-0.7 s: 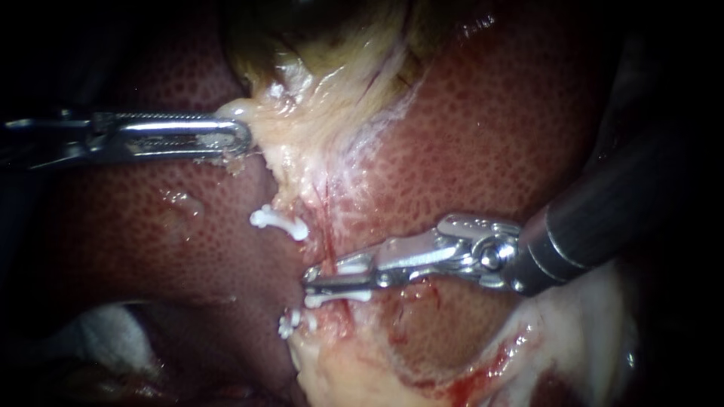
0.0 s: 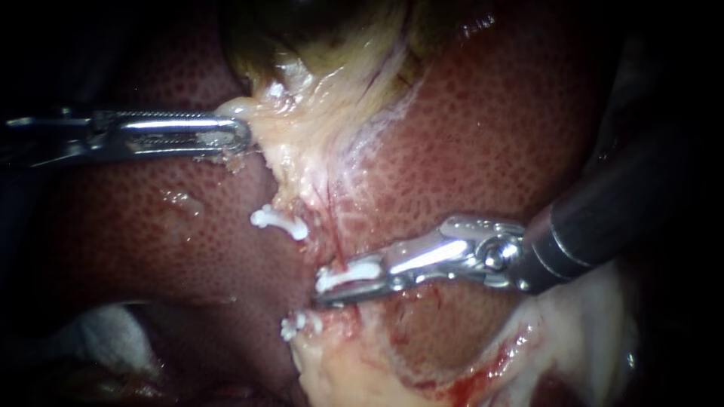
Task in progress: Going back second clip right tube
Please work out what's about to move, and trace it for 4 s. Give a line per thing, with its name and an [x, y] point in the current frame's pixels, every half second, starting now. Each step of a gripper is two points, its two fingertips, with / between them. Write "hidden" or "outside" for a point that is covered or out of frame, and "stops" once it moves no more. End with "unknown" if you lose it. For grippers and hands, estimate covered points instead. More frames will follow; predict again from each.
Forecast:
white surgical clip: [348, 275] [347, 268] [346, 265] [351, 271] [349, 270] [345, 268] [345, 268] [353, 268] [364, 269]
green gallbladder with pale neck: [324, 75] [324, 75] [324, 75] [324, 75] [324, 75] [324, 75] [324, 75] [330, 79] [339, 81]
left gripper: [248, 127]/[248, 144] [248, 127]/[248, 144] [248, 127]/[248, 144] [248, 128]/[248, 144] [247, 128]/[247, 144] [247, 128]/[247, 145] [248, 130]/[248, 146] [266, 139]/[265, 156] [309, 153]/[307, 168]
right gripper: [318, 275]/[313, 301] [329, 259]/[320, 296] [336, 249]/[325, 296] [326, 264]/[320, 314] [340, 252]/[335, 302] [361, 233]/[355, 282] [419, 211]/[423, 272] [437, 201]/[442, 264] [437, 202]/[442, 266]

